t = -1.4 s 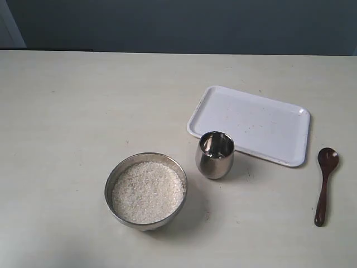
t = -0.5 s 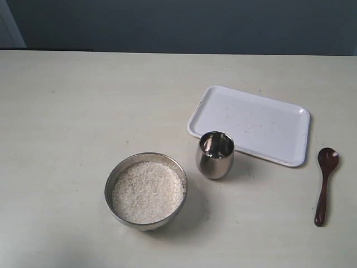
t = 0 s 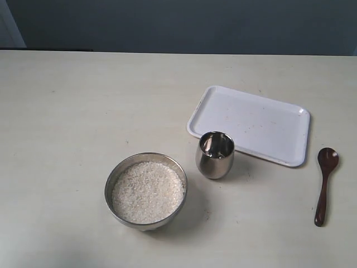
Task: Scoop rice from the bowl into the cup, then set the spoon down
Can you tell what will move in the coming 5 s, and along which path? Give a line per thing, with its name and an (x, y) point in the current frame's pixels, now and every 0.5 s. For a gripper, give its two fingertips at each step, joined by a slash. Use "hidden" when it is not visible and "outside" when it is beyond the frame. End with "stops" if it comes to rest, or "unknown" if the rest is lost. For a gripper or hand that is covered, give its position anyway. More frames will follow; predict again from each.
dark red wooden spoon: (325, 182) (325, 182) (325, 182) (325, 182) (325, 182) (325, 182) (325, 182) (323, 179) (322, 169) (324, 102) (247, 103)
robot's right gripper: outside (329, 88)/(355, 95) (292, 181)/(321, 188) (308, 201)/(337, 210) (309, 206)/(338, 216) (307, 203)/(335, 213) (308, 205)/(336, 215) (313, 210)/(324, 214) (318, 209)/(330, 212) (349, 147)/outside (293, 120)/(296, 107)

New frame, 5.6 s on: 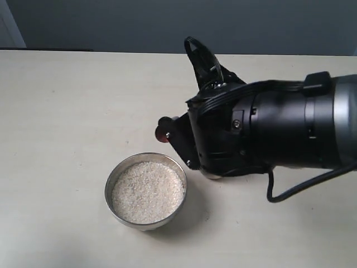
dark red wooden spoon: (204, 140) hidden hidden hidden hidden (168, 183) (158, 179) (166, 162) (166, 146) (172, 126) (186, 121)
robot's right gripper: (234, 100)/(227, 90) (215, 127)/(208, 117) (207, 143)/(199, 134) (209, 160)/(201, 151) (205, 163)/(198, 152) (216, 177)/(212, 165) (207, 181)/(206, 169) (211, 178)/(210, 165) (220, 159)/(221, 147) (227, 146)/(229, 134) (240, 141)/(242, 128)

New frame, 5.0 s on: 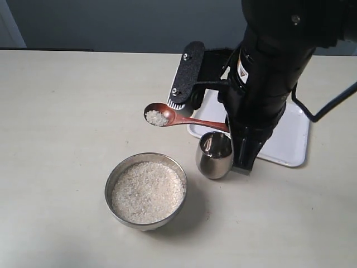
dark red wooden spoon: (186, 121) (214, 133) (243, 145) (253, 144) (253, 143) (250, 141) (246, 135) (243, 128) (243, 127) stops
robot's right gripper: (240, 141)/(242, 128) (273, 140)/(277, 130) (295, 174)/(299, 163) (302, 169)/(305, 158) (302, 165)/(305, 154) (298, 156)/(299, 145) (295, 141)/(294, 129) (293, 134)/(291, 122) (294, 129)/(292, 117) stops

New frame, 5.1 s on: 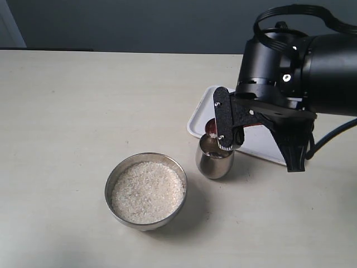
dark red wooden spoon: (243, 125) (244, 122) (247, 123) (254, 128) (249, 125) (247, 117) (266, 99) (249, 100) (248, 118) stops
robot's right gripper: (294, 128)/(292, 116) (296, 122)/(294, 110) (300, 125)/(298, 112) (307, 132)/(305, 119) (301, 123)/(298, 111) (296, 109)/(295, 97) (306, 136)/(314, 128) (269, 126)/(275, 119) (276, 140)/(280, 133) (295, 129)/(305, 113) outside

